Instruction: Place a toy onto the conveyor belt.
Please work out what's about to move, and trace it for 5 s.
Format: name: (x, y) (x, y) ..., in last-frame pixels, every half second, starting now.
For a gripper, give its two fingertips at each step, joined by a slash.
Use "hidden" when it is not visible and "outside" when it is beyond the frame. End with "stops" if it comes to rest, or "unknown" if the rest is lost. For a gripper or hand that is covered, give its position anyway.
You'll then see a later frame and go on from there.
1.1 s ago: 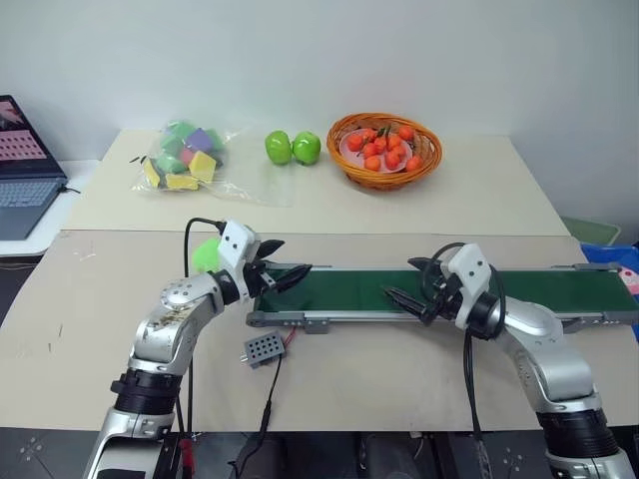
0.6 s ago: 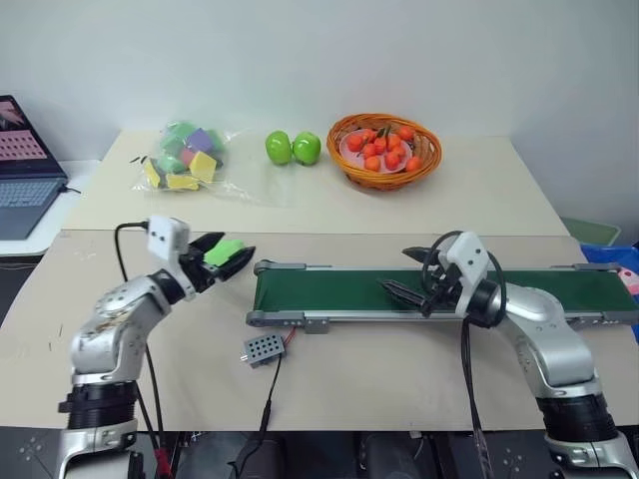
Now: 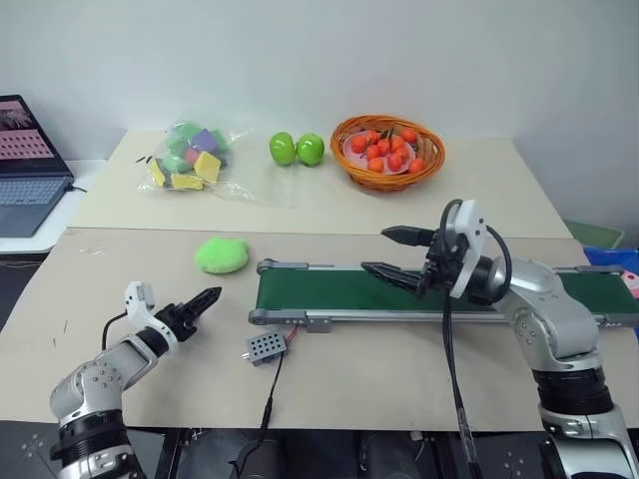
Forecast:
green plush toy: (219, 256) (219, 256) (222, 245) (214, 246) (209, 243) (233, 225) (270, 239) (287, 257) (314, 273) (361, 275) (418, 276)
left gripper: (221, 287)/(219, 293) (218, 251)/(216, 278) (212, 243)/(212, 259) (200, 251)/(200, 257) (193, 246)/(193, 251) (219, 226)/(219, 231) (260, 240)/(261, 245) (280, 264)/(277, 271) (287, 282)/(286, 296) (257, 265)/(270, 294) (252, 248)/(273, 284)
right gripper: (380, 232)/(360, 264) (382, 235)/(361, 267) (386, 231)/(364, 264) (388, 232)/(365, 263) (385, 233)/(363, 264) (376, 230)/(356, 261) (378, 229)/(358, 261) (383, 230)/(365, 264) (392, 232)/(373, 266) (405, 229)/(386, 265) (419, 229)/(399, 265)

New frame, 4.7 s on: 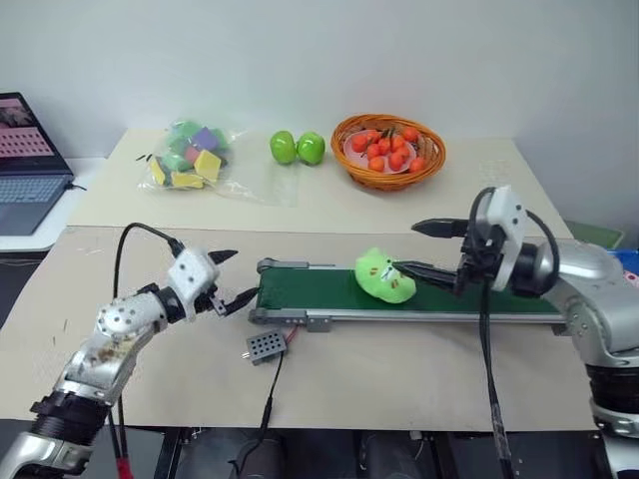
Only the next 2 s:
green plush toy: (384, 276) (441, 276) (499, 277) (534, 277) hidden
left gripper: (238, 251)/(260, 288) (262, 246)/(282, 282) (279, 239)/(298, 274) (283, 227)/(302, 263) (286, 218)/(306, 252)
right gripper: (410, 228)/(391, 263) (424, 231)/(404, 267) (434, 234)/(414, 269) stops

